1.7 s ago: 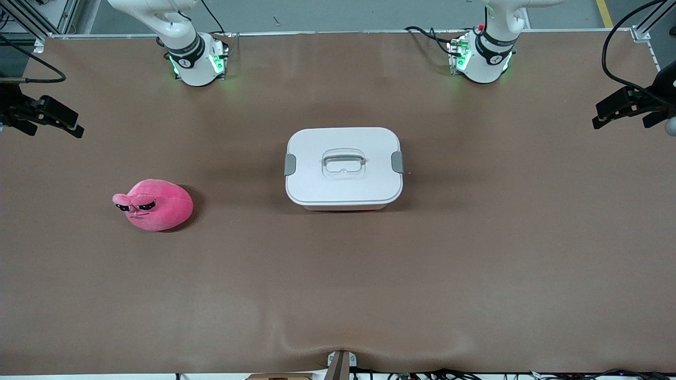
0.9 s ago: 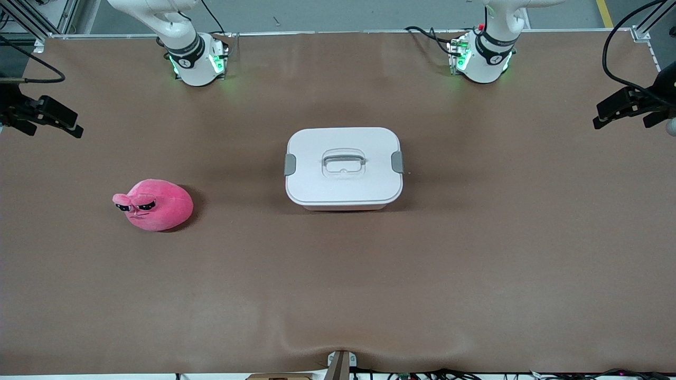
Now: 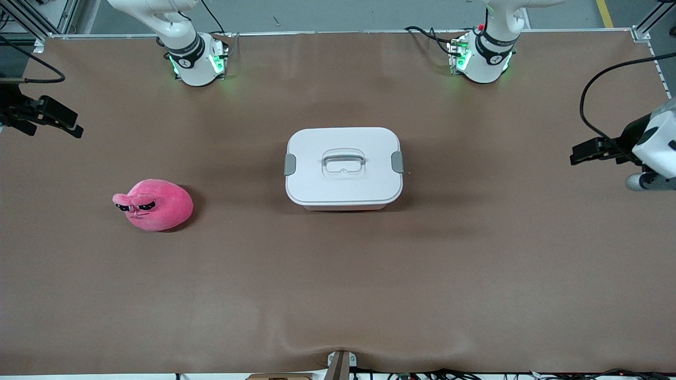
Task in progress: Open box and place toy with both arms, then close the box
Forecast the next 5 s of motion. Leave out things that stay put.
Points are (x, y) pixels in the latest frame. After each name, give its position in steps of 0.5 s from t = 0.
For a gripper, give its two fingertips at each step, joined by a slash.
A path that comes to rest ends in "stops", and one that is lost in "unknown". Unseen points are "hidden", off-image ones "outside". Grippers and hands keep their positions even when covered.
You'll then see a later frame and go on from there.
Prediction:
white box lid with grey handle: (343, 166) (343, 166) (343, 166) (343, 166) (343, 166) (343, 166) (343, 166) (343, 166) (344, 164) (350, 155) (386, 160)
robot's left gripper: (574, 161)/(616, 159) (530, 173)/(569, 164) (481, 177)/(513, 156) (423, 172)/(444, 143) (375, 168)/(388, 138) (353, 170)/(357, 140) (346, 172)/(346, 144) (345, 165)/(345, 157) (345, 162)/(345, 160) (351, 148)/(351, 146) (375, 157)/(375, 155)
robot's right gripper: (37, 132)/(80, 134) (36, 132)/(79, 134) (34, 132)/(77, 135) (33, 132)/(76, 135) (33, 132)/(75, 135) (33, 132)/(75, 135) (40, 136)/(81, 139) (75, 160)/(113, 162) (90, 167)/(127, 158) (114, 184)/(145, 164) (114, 197)/(145, 180)

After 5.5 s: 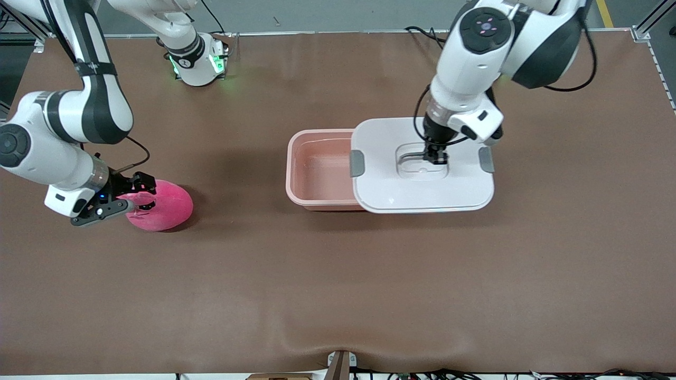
white box lid with grey handle: (422, 165) (455, 154) (479, 146) (489, 148) (494, 150) (495, 150) (499, 151) (502, 152) stops
pink plush toy: (156, 205) (156, 205) (156, 205) (156, 205) (156, 205) (160, 208) (181, 196) (206, 181) (229, 174) (252, 171) (275, 168)
robot's left gripper: (426, 159)/(425, 156) (461, 148)/(460, 146) (487, 140)/(486, 138) (497, 143)/(496, 140) (501, 144)/(501, 142) (502, 145)/(502, 142) (511, 147)/(511, 144) stops
robot's right gripper: (120, 202)/(152, 191) (127, 203)/(157, 192) (132, 204)/(161, 193) (136, 206)/(160, 197) (145, 204)/(152, 202) (147, 207)/(152, 204) (149, 202)/(152, 198) (198, 169)/(199, 164) (234, 146)/(234, 142) (268, 140)/(267, 136) (284, 147)/(282, 143)

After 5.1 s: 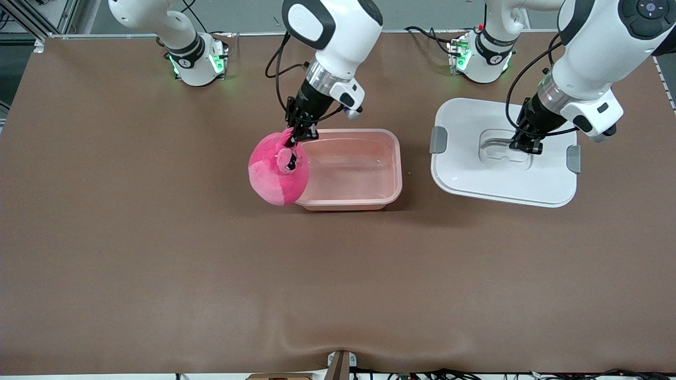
white box lid with grey handle: (505, 152) (505, 152) (506, 152) (498, 152) (477, 153) (448, 154) (410, 155) (383, 159) (361, 157) (357, 159) (348, 159)
pink plush toy: (279, 168) (308, 170) (336, 172) (355, 173) (356, 173) (357, 173) (357, 173) hidden hidden hidden hidden
robot's left gripper: (513, 147)/(513, 145) (515, 148)/(515, 145) (515, 148)/(515, 145) (513, 147)/(513, 145) (489, 148)/(489, 145) (453, 149)/(453, 147) (415, 150)/(414, 148) (385, 152)/(385, 150) (363, 153)/(363, 150) (358, 152)/(358, 150) (350, 152)/(350, 150)
robot's right gripper: (287, 145)/(285, 141) (306, 136)/(300, 127) (307, 129)/(296, 102) (261, 149)/(274, 124) (169, 183)/(202, 159) (100, 186)/(138, 168) (71, 177)/(110, 164) (74, 165)/(115, 156) (59, 156)/(100, 154) (47, 160)/(91, 159) (35, 146)/(80, 146)

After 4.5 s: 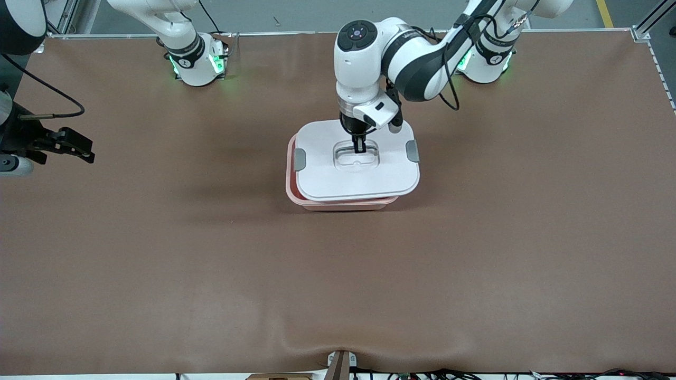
white box lid with grey handle: (357, 159) (348, 159) (347, 162) (346, 164) (346, 165) stops
robot's left gripper: (357, 152)/(357, 150) (350, 152)/(350, 151) (347, 153)/(347, 151) (348, 156)/(348, 154) (347, 158)/(347, 156) (346, 161)/(346, 160) (346, 162)/(345, 160) (345, 163)/(345, 161) (345, 162)/(345, 160) (346, 162)/(346, 160) (350, 170)/(350, 151)
robot's right gripper: (47, 160)/(91, 159) (34, 146)/(79, 146) (41, 143)/(85, 142) (42, 144)/(86, 143) (39, 143)/(82, 142) (43, 141)/(84, 144) (45, 141)/(87, 144) stops

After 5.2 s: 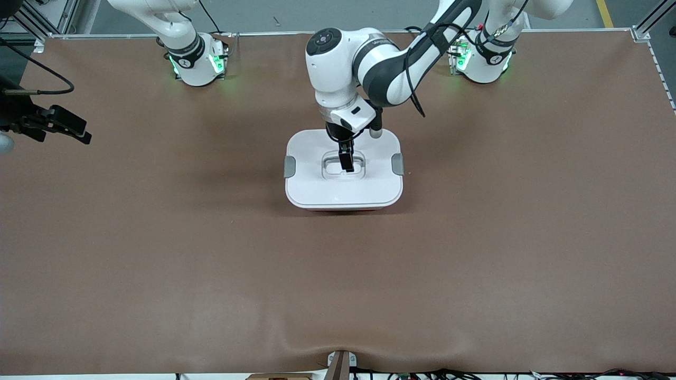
robot's left gripper: (350, 170)/(350, 146) (361, 177)/(363, 149) (393, 183)/(400, 151) (430, 191)/(443, 158) (477, 191)/(501, 163) (516, 182)/(546, 158) (521, 178)/(552, 156) (565, 167)/(601, 149) (594, 128)/(636, 114) (634, 104)/outside (618, 110)/(665, 107)

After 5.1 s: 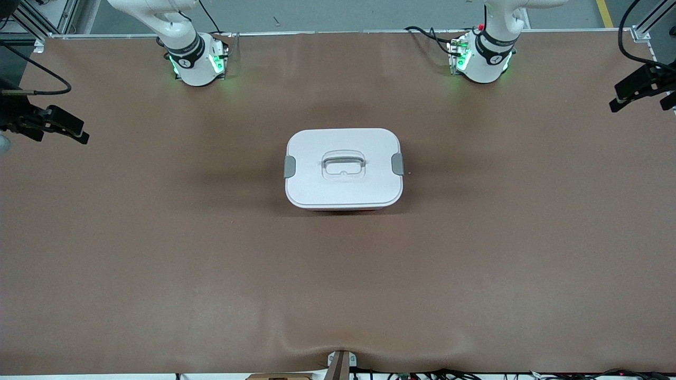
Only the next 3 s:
robot's left gripper: (614, 109)/(661, 107) (594, 110)/(640, 107) (596, 110)/(643, 106) (593, 115)/(639, 111) (595, 117)/(641, 112) (592, 124)/(637, 119) (590, 130)/(635, 126)

